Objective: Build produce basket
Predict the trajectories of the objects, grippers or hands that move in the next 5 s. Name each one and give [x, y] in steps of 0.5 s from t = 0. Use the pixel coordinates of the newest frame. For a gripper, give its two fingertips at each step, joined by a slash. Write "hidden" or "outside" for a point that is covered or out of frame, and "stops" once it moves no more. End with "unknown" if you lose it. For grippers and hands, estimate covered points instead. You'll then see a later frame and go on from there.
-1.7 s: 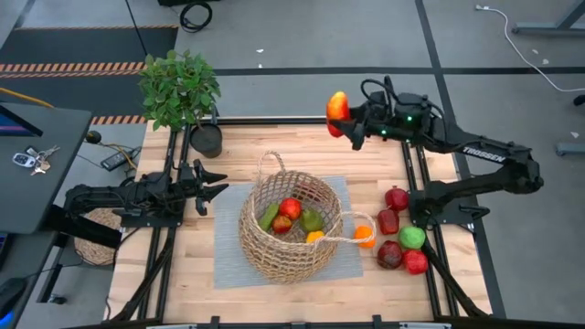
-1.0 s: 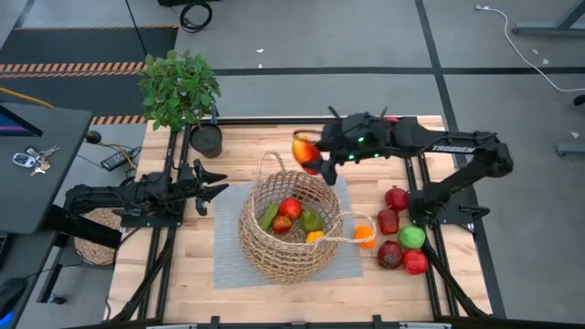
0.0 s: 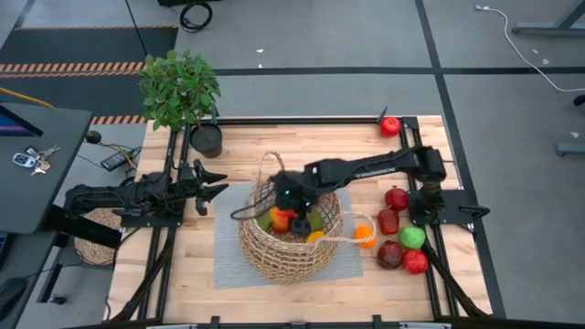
red-yellow mango: [282, 218] [283, 223] [284, 229] [289, 243] [289, 248] stops
robot's right gripper: [289, 230]/[289, 215] [288, 250]/[286, 236] [286, 250]/[286, 231] [284, 213]/[286, 190] [294, 194]/[298, 172] [302, 164]/[309, 142] [329, 132]/[340, 113] [358, 125]/[375, 113] [372, 126]/[393, 119] stops

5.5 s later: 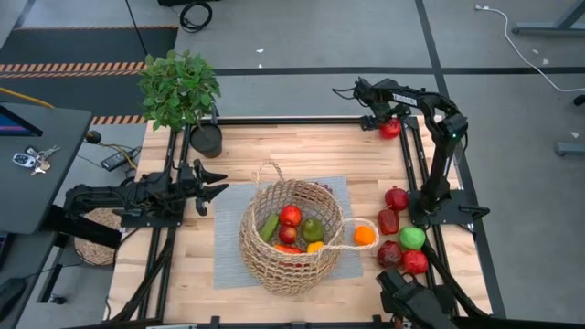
red-yellow mango: [289, 251] [289, 251] [289, 251] [289, 251] [289, 251] [289, 251] [289, 251] [289, 251] [289, 252] [289, 256] [289, 265]
bright red pomegranate: [389, 128] [382, 139] [376, 148] [370, 157] [350, 169] [326, 181] [303, 190] [293, 215] [290, 236] [294, 244] [295, 245]
robot's right gripper: [378, 128]/[397, 122] [370, 142]/[388, 133] [362, 157]/[378, 145] [358, 163]/[372, 151] [339, 165]/[354, 152] [320, 174]/[336, 160] [301, 194]/[314, 176] [289, 222]/[297, 202] [289, 247]/[294, 227] [297, 235]/[306, 213] [332, 212]/[343, 190]

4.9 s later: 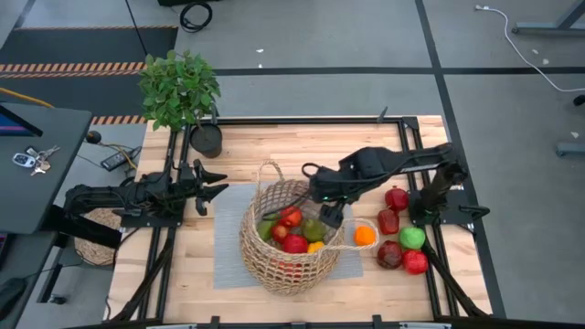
dark red pomegranate: [397, 199] [397, 199] [397, 199] [397, 199] [389, 198] [386, 196] [375, 185] [355, 177] [333, 176] [312, 175] [305, 191]
robot's right gripper: [327, 214]/[338, 191] [359, 198]/[377, 184] [386, 201]/[408, 191] [386, 202]/[409, 195] [378, 206]/[398, 195] [376, 203]/[393, 192] [371, 193]/[387, 181] [341, 175]/[357, 161] [315, 179]/[327, 162] [307, 186]/[318, 168] [304, 205]/[308, 178]

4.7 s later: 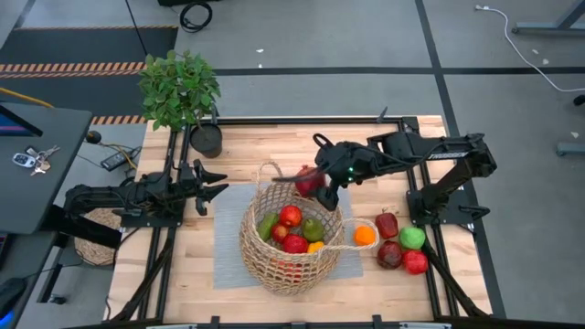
red-yellow mango: [289, 267] [289, 267] [289, 267] [289, 269] [290, 271] [287, 272] [283, 273] stops
bright red pomegranate: [295, 245] [295, 245] [295, 245] [295, 246] [295, 247] [295, 250] [294, 255] stops
dark red pomegranate: [309, 182] [302, 197] [295, 202] [294, 210] [293, 218] [293, 224] [293, 229] [293, 234] stops
robot's right gripper: [307, 193]/[315, 173] [305, 212]/[303, 184] [299, 214]/[295, 190] [295, 227]/[292, 202] [294, 235]/[295, 212] [293, 232]/[295, 211] [301, 222]/[302, 197] [342, 294]/[337, 268] [370, 301]/[371, 278] [381, 269]/[388, 248] [362, 245]/[368, 224]

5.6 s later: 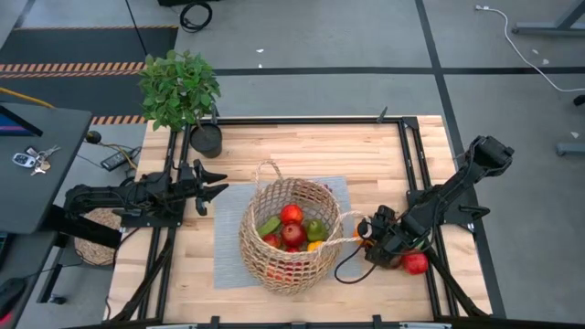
orange: [365, 237] [367, 236] [377, 255] [346, 230] [314, 214] [303, 212] [292, 210] [281, 208] [276, 212] [263, 218] [263, 218]
robot's right gripper: [362, 245]/[367, 228] [366, 241]/[370, 227] [378, 263]/[376, 247] [351, 241]/[343, 221] [317, 225]/[313, 204] [310, 214]/[307, 197] [305, 210]/[301, 197] [284, 215]/[277, 202] [281, 220]/[275, 202] [286, 203]/[285, 176] [322, 234]/[311, 205]

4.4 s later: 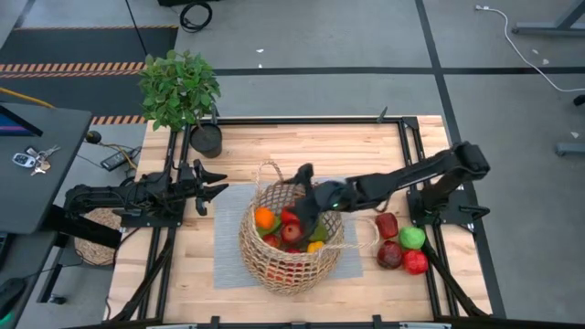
elongated red apple: [387, 225] [387, 225] [387, 225] [387, 225] [387, 225] [387, 225] [387, 220] [387, 210] [387, 199] [370, 174] [337, 161]
robot's right gripper: [283, 208]/[281, 183] [311, 221]/[304, 190] [361, 295]/[342, 270] [382, 296]/[387, 275] [394, 246]/[405, 231] [390, 224]/[400, 218] [379, 226]/[393, 218] [376, 229]/[391, 217] [374, 216]/[389, 206] [362, 173]/[378, 163] [324, 160]/[330, 149]

